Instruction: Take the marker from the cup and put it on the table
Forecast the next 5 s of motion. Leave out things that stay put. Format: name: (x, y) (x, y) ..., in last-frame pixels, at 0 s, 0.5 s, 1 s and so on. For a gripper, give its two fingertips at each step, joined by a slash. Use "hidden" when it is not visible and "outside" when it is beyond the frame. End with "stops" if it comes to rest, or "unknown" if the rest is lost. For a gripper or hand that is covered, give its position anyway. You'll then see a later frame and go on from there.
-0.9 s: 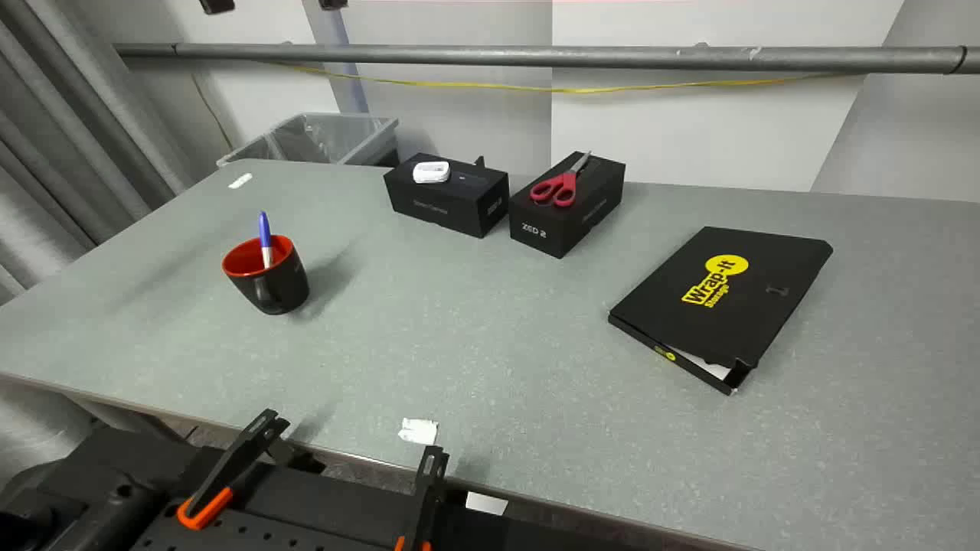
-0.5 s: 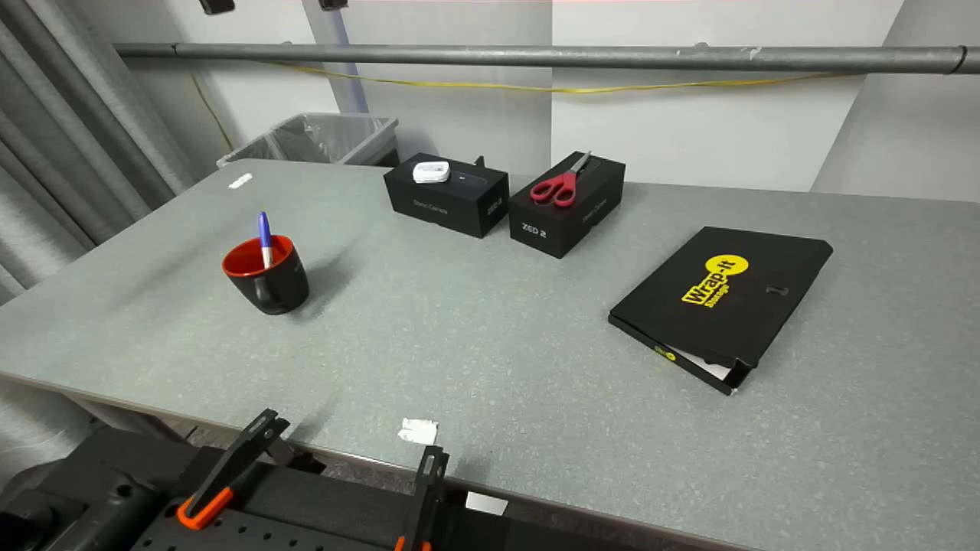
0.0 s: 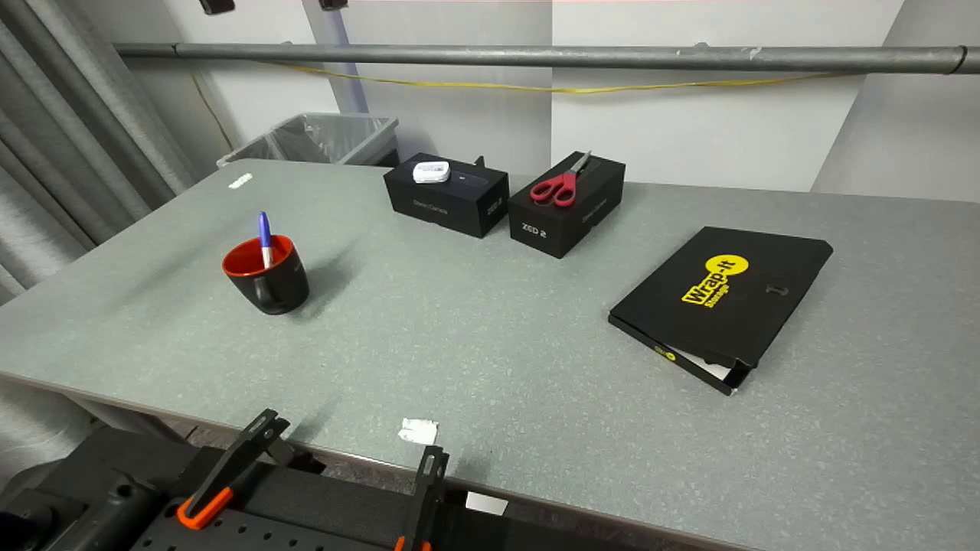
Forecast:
white marker with blue cap: (268, 257) (268, 257) (268, 257) (268, 257) (268, 257) (268, 257) (268, 257) (268, 257) (266, 257) (255, 245) (243, 205)
black two-finger gripper: (219, 11)/(334, 6) (226, 6)/(340, 2) (209, 106)/(306, 103) (206, 158)/(292, 156) (213, 173)/(294, 170) (222, 192)/(298, 190) (232, 218)/(302, 213) (220, 232)/(285, 225) (240, 229)/(270, 224) (242, 210)/(256, 209) (227, 166)/(242, 163)

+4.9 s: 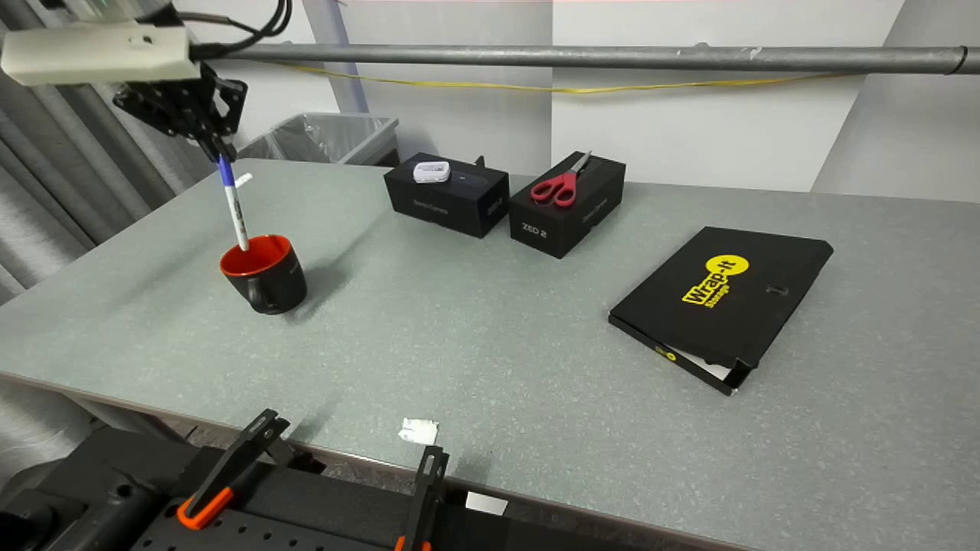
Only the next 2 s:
white marker with blue cap: (233, 199) (308, 241) (374, 285) (372, 288) (364, 298)
black two-finger gripper: (216, 161)/(231, 158) (297, 202)/(312, 199) (369, 245)/(383, 243) (369, 253)/(385, 251) (352, 231)/(397, 231)

